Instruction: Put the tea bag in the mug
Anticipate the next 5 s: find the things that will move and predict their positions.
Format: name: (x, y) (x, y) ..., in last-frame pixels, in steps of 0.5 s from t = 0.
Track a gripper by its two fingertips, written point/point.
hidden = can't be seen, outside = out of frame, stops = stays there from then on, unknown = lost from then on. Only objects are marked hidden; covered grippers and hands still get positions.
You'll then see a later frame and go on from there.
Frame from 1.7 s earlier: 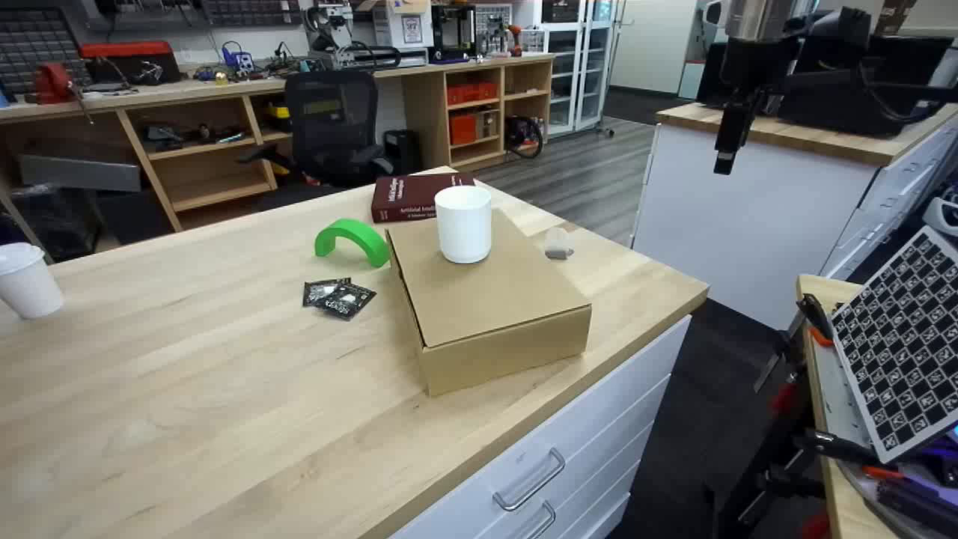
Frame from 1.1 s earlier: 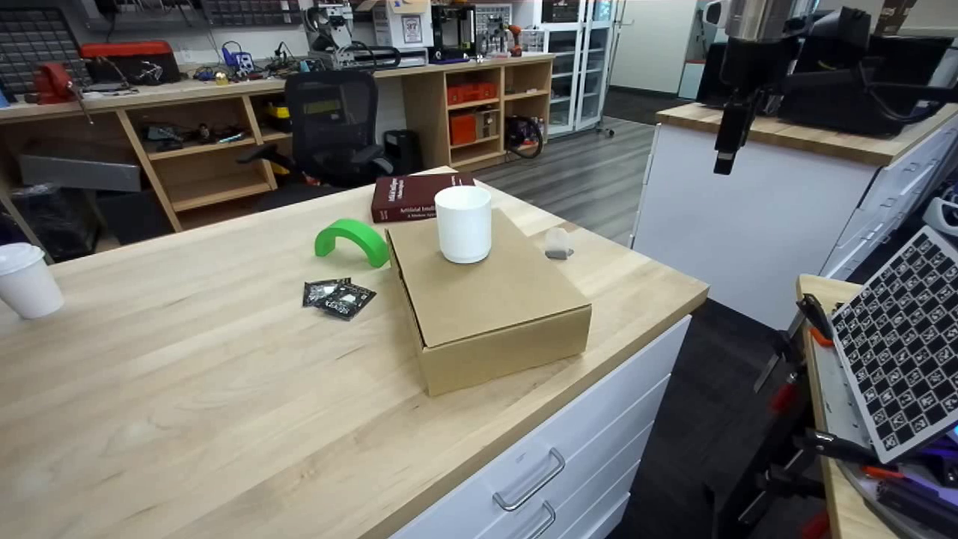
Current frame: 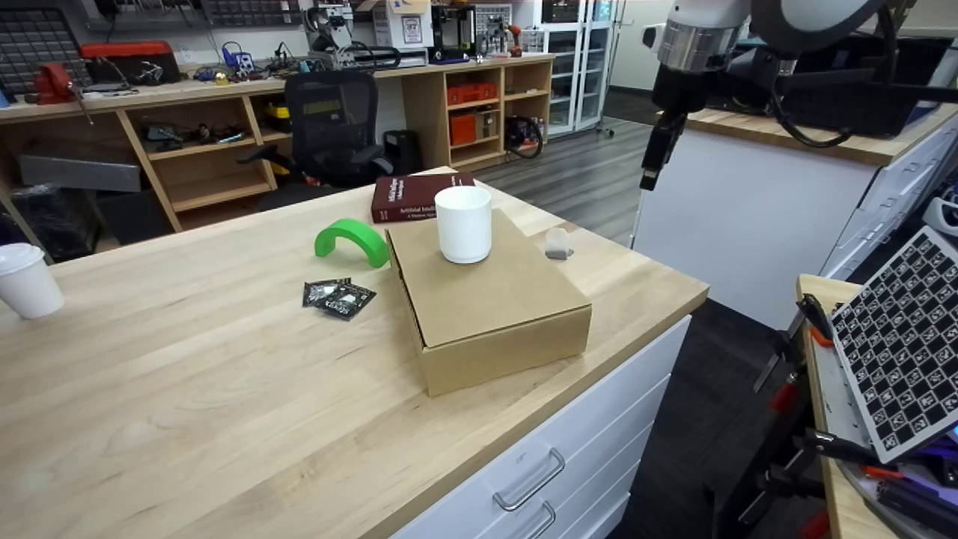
gripper: (660, 161)/(647, 185) (621, 181)/(610, 207) (595, 184)/(583, 207) (596, 202)/(586, 225) (588, 218)/(582, 242) (571, 209)/(564, 233) (575, 219)/(570, 243) (570, 227)/(566, 252) (563, 227)/(560, 244) (562, 232)/(562, 236) (557, 223)/(557, 224)

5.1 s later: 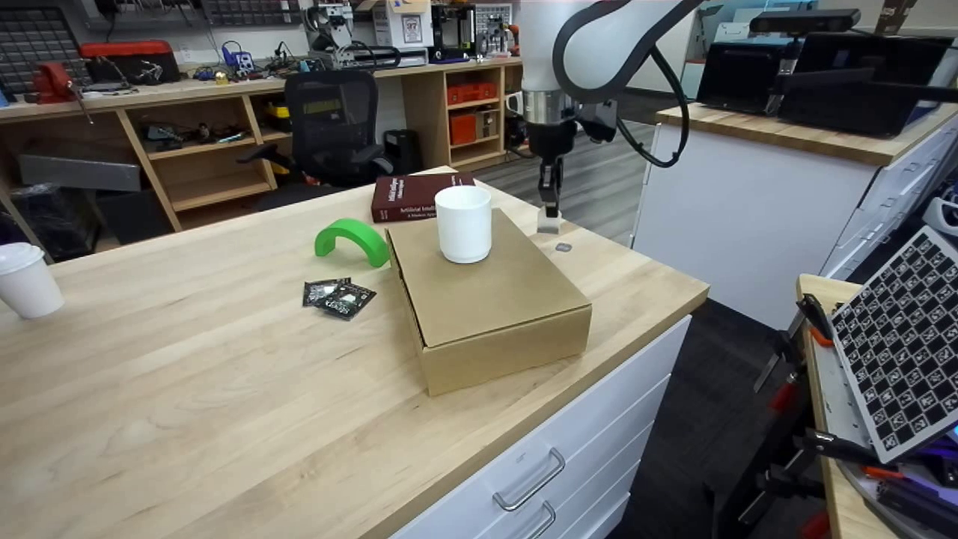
tea bag: (549, 220) (541, 198) (530, 201) (513, 201) (506, 191) (494, 188) (488, 184) (482, 180) (477, 180) hidden hidden
gripper: (553, 215)/(553, 216) (546, 190)/(546, 190) (535, 194)/(535, 194) (518, 193)/(518, 193) (512, 184)/(512, 184) (499, 181)/(499, 182) (482, 167)/(481, 168) (474, 155)/(474, 156) (491, 174)/(491, 175) (499, 181)/(499, 189) (497, 164)/(496, 186)

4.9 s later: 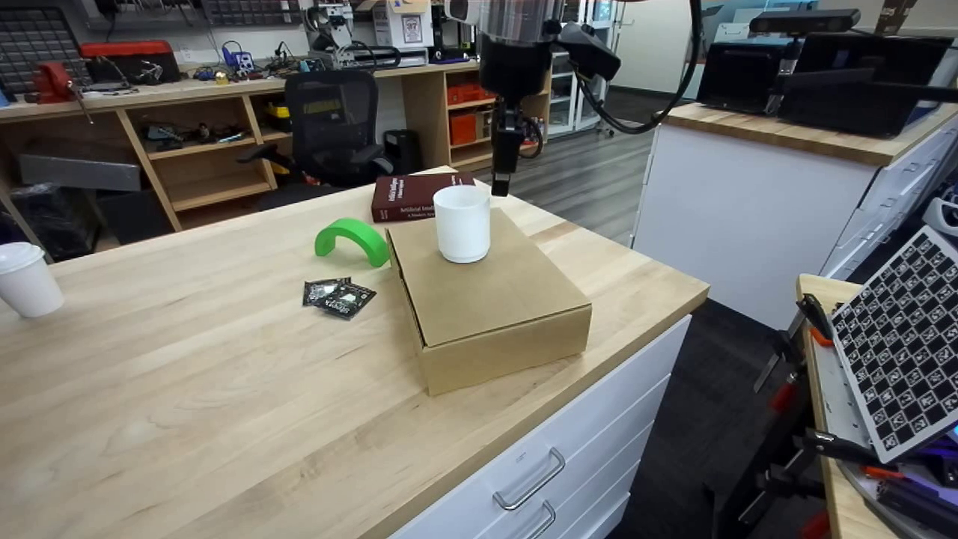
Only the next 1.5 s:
gripper: (498, 174)/(499, 193) (487, 126)/(482, 151) (487, 116)/(481, 140) (487, 116)/(481, 140)

